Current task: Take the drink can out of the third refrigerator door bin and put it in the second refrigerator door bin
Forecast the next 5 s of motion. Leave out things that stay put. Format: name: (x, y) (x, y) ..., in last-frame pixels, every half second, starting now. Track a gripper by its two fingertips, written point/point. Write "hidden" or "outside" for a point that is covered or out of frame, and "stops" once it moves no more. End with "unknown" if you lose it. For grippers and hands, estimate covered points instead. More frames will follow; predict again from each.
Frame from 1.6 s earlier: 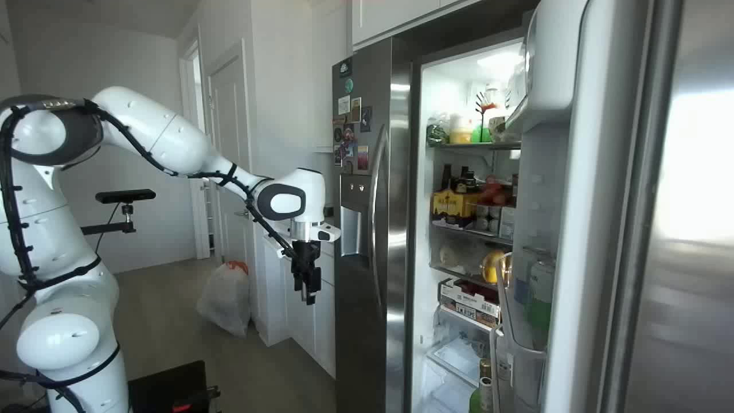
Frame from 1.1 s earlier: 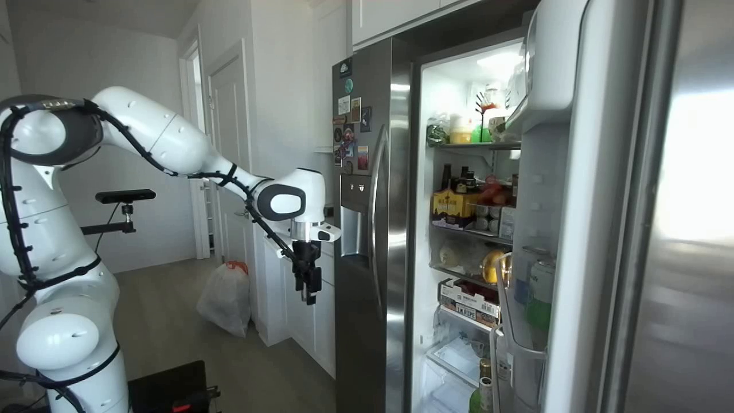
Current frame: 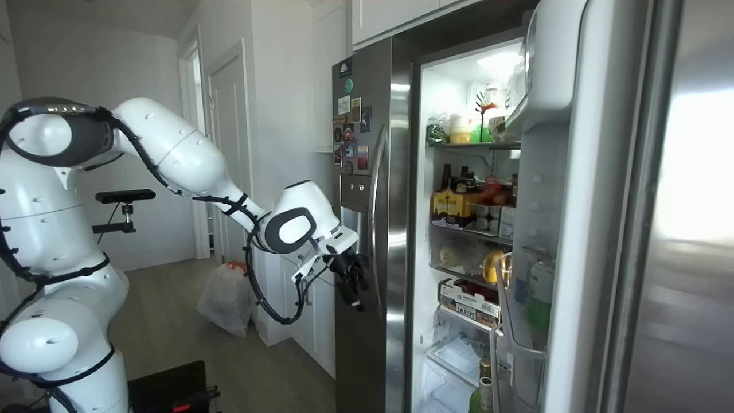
gripper: (364, 309)/(367, 289) (387, 310)/(396, 290) (384, 319)/(400, 302) (395, 344)/(414, 326) (419, 355)/(437, 334) (433, 368)/(451, 343) (452, 380)/(469, 353) (469, 393)/(486, 366) (487, 407)/(503, 378) (504, 410)/(517, 381) outside/(525, 383)

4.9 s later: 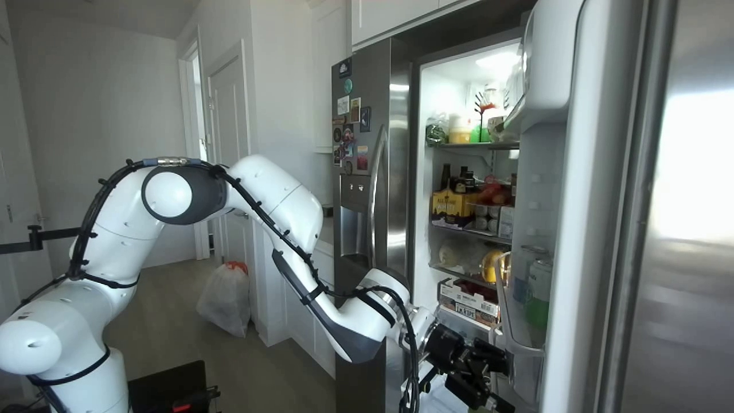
red and silver drink can: hidden hidden hidden hidden hidden hidden hidden (521, 399) (510, 393) (492, 378) (484, 367)
stainless steel refrigerator door with bins: (625, 209) (624, 209) (624, 209) (624, 209) (624, 209) (624, 209) (623, 209) (623, 209) (615, 209) (601, 209) (593, 209)
gripper: (513, 412)/(524, 383) outside/(532, 388) outside/(538, 392) outside/(543, 399) outside/(543, 398) (538, 407)/(538, 381) (537, 388)/(534, 362) (532, 403)/(532, 376) (506, 380)/(510, 358) (490, 365)/(494, 347) (482, 354)/(486, 340)

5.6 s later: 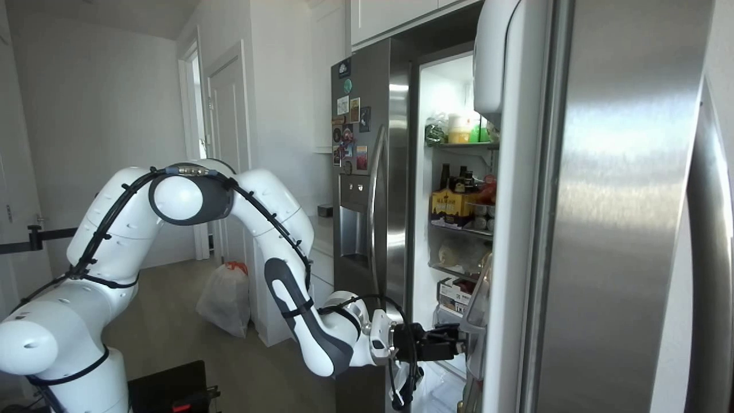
red and silver drink can: (478, 357) (469, 316) (472, 306) (487, 318) (499, 290) (510, 262) (526, 262) (545, 277) (553, 291) (552, 301) (549, 311)
stainless steel refrigerator door with bins: (586, 209) (596, 209) (619, 209) (639, 209) (634, 209) (630, 209) (628, 209) stops
gripper: (478, 346)/(481, 335) (461, 304)/(464, 297) (465, 294)/(470, 287) (482, 305)/(488, 293) (484, 272)/(490, 257) (506, 246)/(511, 229) (529, 247)/(531, 229) (553, 269)/(552, 249) (563, 283)/(560, 263) (562, 288)/(559, 269) (568, 278)/(563, 256)

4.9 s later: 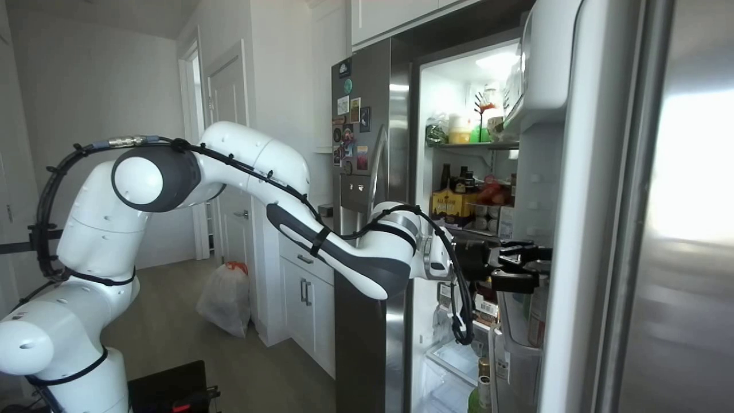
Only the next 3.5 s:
gripper: (567, 280)/(563, 258) (568, 274)/(563, 249) (562, 266)/(556, 242) (541, 256)/(535, 234) (505, 255)/(501, 234) (478, 269)/(476, 246) (457, 277)/(457, 253) (443, 269)/(443, 246)

